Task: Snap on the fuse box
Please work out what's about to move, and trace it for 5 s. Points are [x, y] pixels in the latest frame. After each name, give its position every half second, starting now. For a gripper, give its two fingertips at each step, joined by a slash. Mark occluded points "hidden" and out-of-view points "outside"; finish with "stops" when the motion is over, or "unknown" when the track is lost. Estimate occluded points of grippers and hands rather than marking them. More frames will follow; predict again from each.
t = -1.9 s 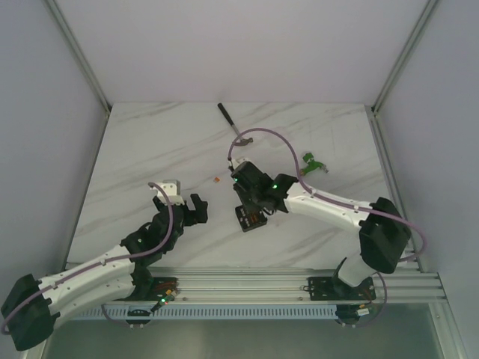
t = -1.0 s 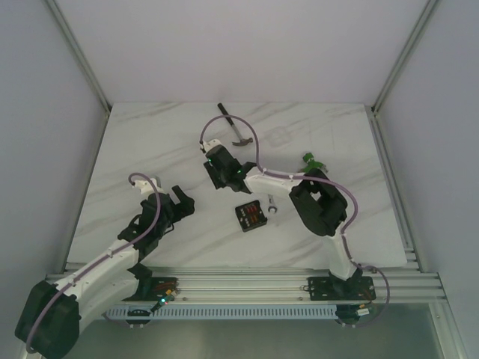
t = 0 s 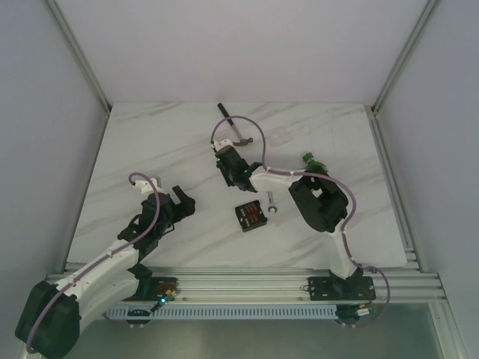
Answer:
robot's right gripper: [230, 177]/[234, 175] [229, 176]/[242, 172] [233, 172]/[242, 172] [229, 172]/[236, 172] [233, 172]/[241, 170] [246, 175]/[255, 173] [240, 180]/[250, 176] [236, 178]/[246, 173] [237, 179]/[243, 175] stops

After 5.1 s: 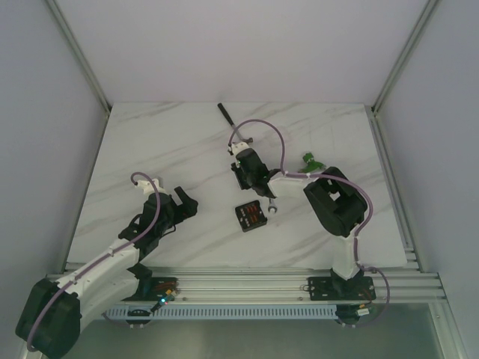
small orange fuse: hidden hidden [229, 181] [227, 184] [227, 185] [225, 183] [226, 185] [227, 188] [226, 187] [227, 185] [235, 189]
robot's left gripper: [176, 210]/[196, 202] [184, 205]/[202, 197] [210, 188]/[219, 184] [220, 184]/[224, 182] [223, 184]/[225, 183] stops
robot's right gripper: [241, 179]/[245, 177] [243, 185]/[247, 183] [231, 183]/[235, 180] [225, 187]/[228, 183] [225, 187]/[228, 184] [224, 187]/[227, 183] [225, 187]/[231, 181] [231, 185]/[236, 182] [229, 185]/[231, 183] [226, 189]/[227, 188] [227, 189]/[227, 189]

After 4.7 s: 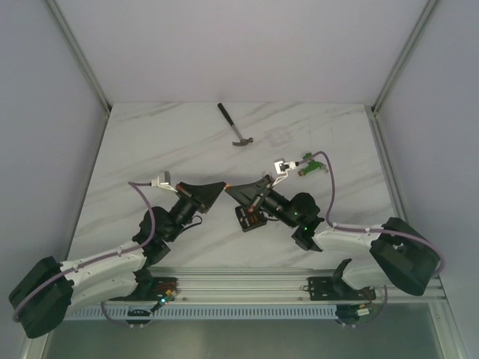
small orange fuse: [228, 185] [239, 192] [249, 198] hidden hidden hidden hidden hidden hidden hidden hidden
robot's left gripper: [224, 182]/[224, 182] [219, 186]/[221, 183] [197, 197]/[211, 192] [190, 205]/[210, 199] [187, 206]/[208, 200] [187, 205]/[207, 199] [186, 205]/[207, 199] [187, 205]/[207, 199] [187, 205]/[207, 199] stops
robot's right gripper: [226, 188]/[227, 188] [226, 188]/[227, 188] [255, 203]/[257, 202] [264, 216]/[266, 215] [260, 215]/[261, 215] [260, 218]/[261, 217] [260, 218]/[261, 217] [259, 219]/[261, 218] [257, 221]/[261, 218] [254, 216]/[259, 213] [256, 216]/[260, 214]

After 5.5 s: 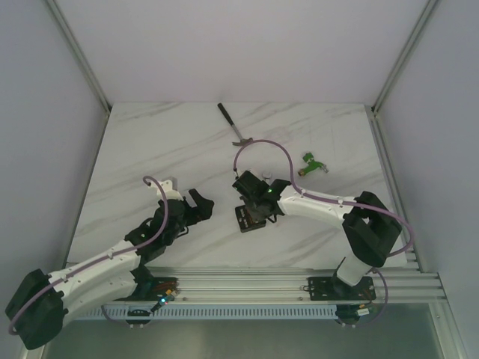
robot's left gripper: [191, 207]/[212, 201] [192, 207]/[212, 201] [193, 207]/[213, 201] [196, 210]/[216, 205] [216, 218]/[233, 215] [228, 222]/[239, 220] [231, 223]/[240, 221] stops

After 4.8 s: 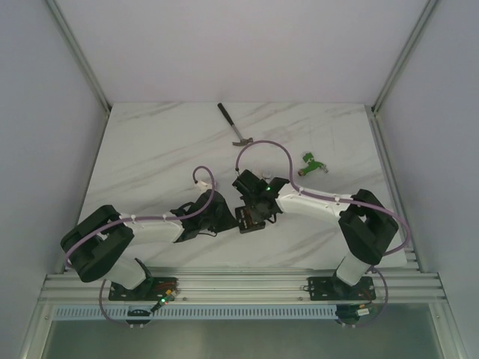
clear plastic cover: [278, 136] [278, 136] [278, 136] [278, 136] [278, 136] [278, 136] [278, 136] [278, 136] [273, 144] [268, 170] [269, 185]
robot's left gripper: [234, 224]/[238, 223] [233, 223]/[237, 222] [226, 216]/[233, 214] [200, 200]/[216, 193] [189, 202]/[209, 194] [188, 204]/[208, 196] [189, 203]/[208, 195] [189, 203]/[208, 195] [191, 201]/[210, 193] [204, 204]/[222, 200] [225, 207]/[237, 208]
robot's right gripper: [259, 221]/[259, 221] [257, 221]/[258, 221] [253, 214]/[258, 212] [271, 177]/[291, 175] [270, 153]/[293, 156] [276, 139]/[286, 149] [276, 137]/[281, 145] [278, 138]/[279, 140] [277, 144]/[278, 145] [274, 173]/[276, 173] [278, 191]/[280, 192]

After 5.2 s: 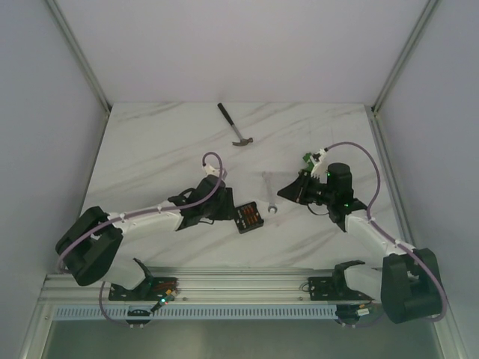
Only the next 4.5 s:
small orange fuse: [249, 215] [243, 212] [236, 209] [236, 209] [238, 209] [241, 209] stops
black fuse box: [248, 218] [242, 215] [233, 211] [233, 211] [235, 211] [238, 210] stops
clear plastic cover: [269, 188] [267, 192] [262, 197] [258, 199] [259, 199] [254, 203] [245, 207] [239, 209] stops
robot's left gripper: [225, 212]/[236, 212] [219, 212]/[230, 212] [218, 187]/[229, 188] [220, 188]/[238, 189] [221, 201]/[240, 199] [231, 194]/[249, 192] [205, 188]/[224, 185] [208, 200]/[227, 197] [210, 204]/[229, 201] [219, 199]/[236, 199]
robot's right gripper: [278, 193]/[280, 193] [277, 195]/[279, 195] [265, 202]/[266, 202] [264, 204]/[266, 204] [266, 205]/[267, 205] [265, 206]/[266, 205] [250, 206]/[252, 205] [246, 205]/[250, 204] [249, 201]/[258, 199] [246, 212]/[255, 214]

